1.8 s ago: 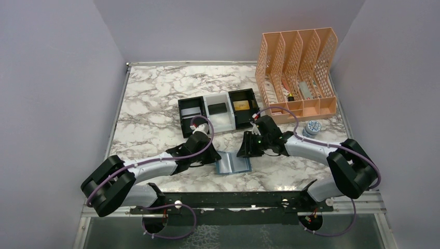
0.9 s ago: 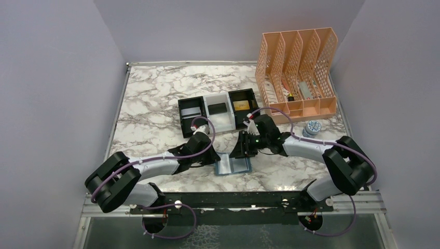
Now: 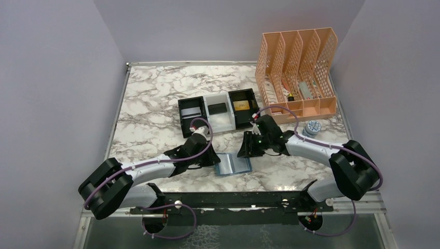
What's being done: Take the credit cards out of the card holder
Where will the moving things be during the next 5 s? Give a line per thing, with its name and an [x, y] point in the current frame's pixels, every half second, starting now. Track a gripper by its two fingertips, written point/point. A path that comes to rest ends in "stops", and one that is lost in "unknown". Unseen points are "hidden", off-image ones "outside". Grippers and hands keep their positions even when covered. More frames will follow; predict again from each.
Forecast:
robot's left gripper: [217, 160]/[220, 160] [218, 161]/[219, 161] [218, 162]/[219, 162] [218, 161]/[219, 161] [219, 162]/[219, 161] [219, 161]/[220, 161] [219, 161]/[220, 161] [219, 161]/[220, 161] [219, 162]/[220, 161] [208, 158]/[218, 157] [212, 158]/[224, 157]

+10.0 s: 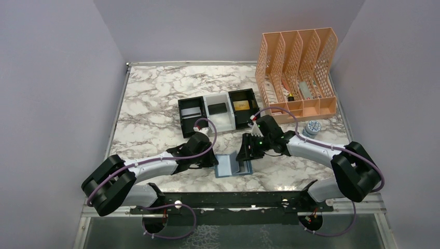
black credit card: [235, 162] [235, 162] [228, 164] [224, 165] stops
robot's left gripper: [217, 162]/[218, 162] [217, 162]/[218, 162] [217, 162]/[218, 162] [217, 162]/[218, 162] [213, 162]/[217, 162] [204, 157]/[215, 157] [197, 159]/[213, 157] [195, 162]/[211, 160] [195, 164]/[209, 162] [201, 163]/[214, 162] [205, 162]/[217, 161]
robot's right gripper: [237, 159]/[243, 159] [235, 159]/[243, 159] [235, 159]/[243, 159] [237, 158]/[246, 158] [234, 156]/[240, 155] [232, 160]/[237, 159] [233, 157]/[239, 157] [233, 161]/[238, 161] [233, 163]/[238, 163] [232, 164]/[236, 164] [228, 162]/[231, 162]

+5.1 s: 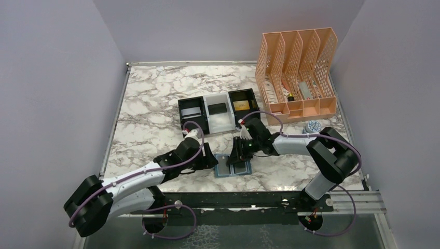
robot's left gripper: [207, 162]/[217, 161] [210, 162]/[216, 161] [212, 161]/[219, 161] [215, 160]/[217, 160] [213, 162]/[214, 162] [210, 160]/[219, 160] [216, 159]/[220, 160] [218, 160]/[220, 160] [219, 160]/[219, 160] [214, 163]/[214, 163] [204, 162]/[215, 163]

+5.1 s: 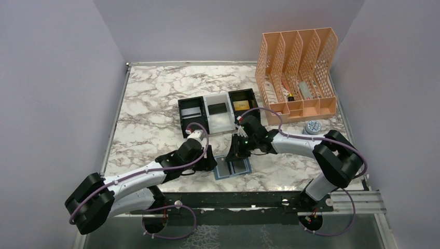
black credit card: [223, 166] [224, 166] [225, 166] [225, 166] [225, 165] [227, 165] [229, 165] stops
robot's left gripper: [203, 162]/[216, 163] [211, 161]/[220, 163] [215, 162]/[218, 163] [217, 162]/[217, 162] [217, 162]/[217, 162] [217, 162]/[217, 162] [217, 161]/[217, 161] [210, 161]/[220, 162] [227, 164]/[229, 164] [226, 166]/[226, 166] [226, 164]/[226, 164]
robot's right gripper: [226, 160]/[228, 160] [228, 162]/[230, 163] [229, 162]/[232, 163] [229, 163]/[231, 163] [230, 163]/[231, 163] [233, 161]/[234, 161] [235, 159]/[236, 159] stops

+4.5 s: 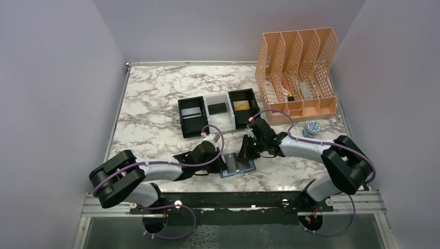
blue card holder: [237, 164] [237, 164] [237, 164] [236, 164] [236, 163] [236, 163] [236, 162] [233, 163] [228, 164] stops
robot's left gripper: [226, 166]/[226, 166] [226, 164]/[226, 164] [227, 163]/[227, 163] [227, 163]/[227, 163] [227, 163]/[227, 163] [228, 163]/[228, 163] [227, 163]/[227, 163] [225, 163]/[225, 163] [219, 164]/[221, 164] [210, 161]/[218, 162] [200, 162]/[214, 163]

